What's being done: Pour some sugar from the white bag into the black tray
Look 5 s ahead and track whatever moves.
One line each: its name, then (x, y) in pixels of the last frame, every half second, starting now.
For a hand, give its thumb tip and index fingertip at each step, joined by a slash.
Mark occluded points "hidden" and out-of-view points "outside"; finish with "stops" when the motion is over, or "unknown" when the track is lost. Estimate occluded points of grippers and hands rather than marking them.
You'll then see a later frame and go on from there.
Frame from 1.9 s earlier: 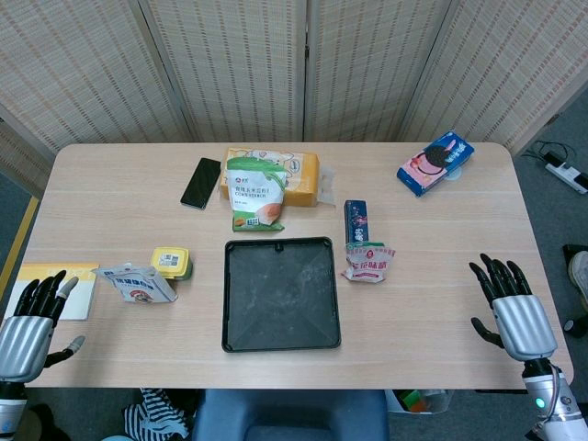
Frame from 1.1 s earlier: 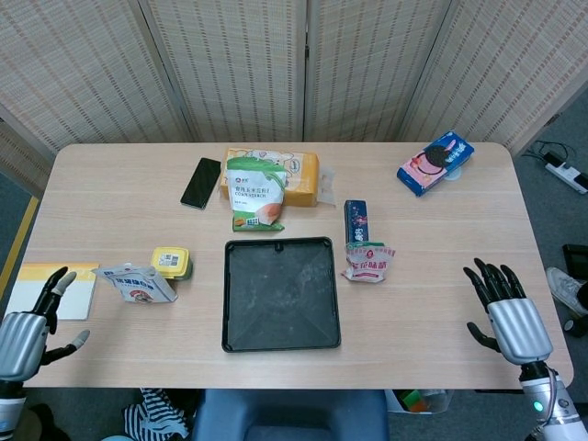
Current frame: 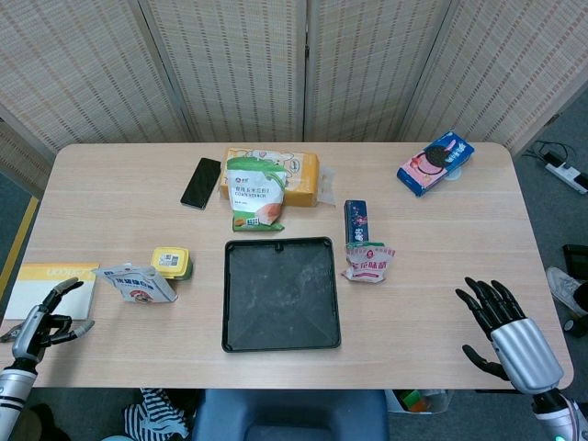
white sugar bag: (139, 284) (139, 284) (140, 284) (149, 287) (151, 292) (153, 302) (156, 301) (174, 278) (217, 266) (236, 272) (242, 278)
left hand: (93, 322)/(78, 279) (119, 316)/(102, 279) (141, 312)/(121, 281) (151, 307)/(131, 280) (156, 306)/(141, 280) (159, 311)/(149, 287) (162, 310)/(152, 288) (170, 290)/(163, 264) (203, 275)/(198, 249) (217, 271)/(214, 246) (223, 273)/(222, 249)

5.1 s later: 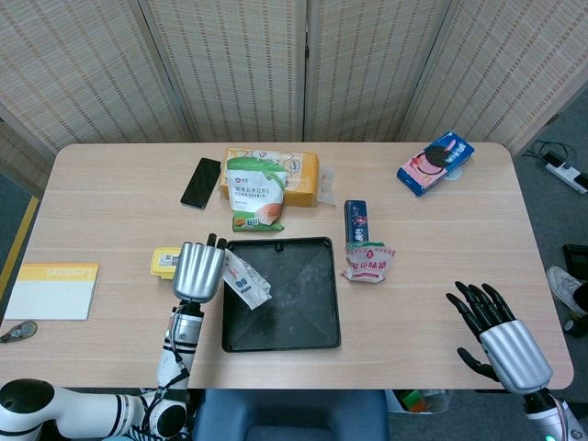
white sugar bag: (243, 279) (233, 289) (226, 292) (200, 293) (176, 306) (168, 309) (166, 300) (159, 291) (141, 286) (125, 277) (123, 269)
left hand: (224, 273)/(223, 250) (222, 281)/(225, 258) (214, 284)/(218, 262) (183, 294)/(187, 272) (163, 309)/(170, 290) (155, 312)/(162, 293) (158, 305)/(158, 285) (140, 293)/(143, 276) (121, 288)/(122, 269) (109, 271)/(99, 254) (100, 256)/(80, 228)

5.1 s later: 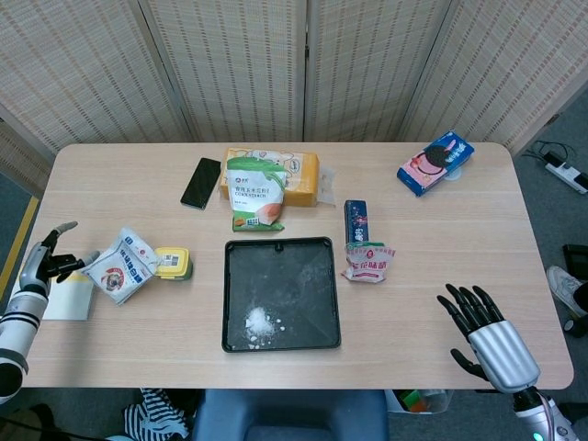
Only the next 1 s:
left hand: (98, 253)/(76, 223) (78, 261)/(49, 210) (73, 333)/(60, 273)
right hand: (452, 350)/(437, 296) (452, 349)/(437, 295) (469, 337)/(464, 281)

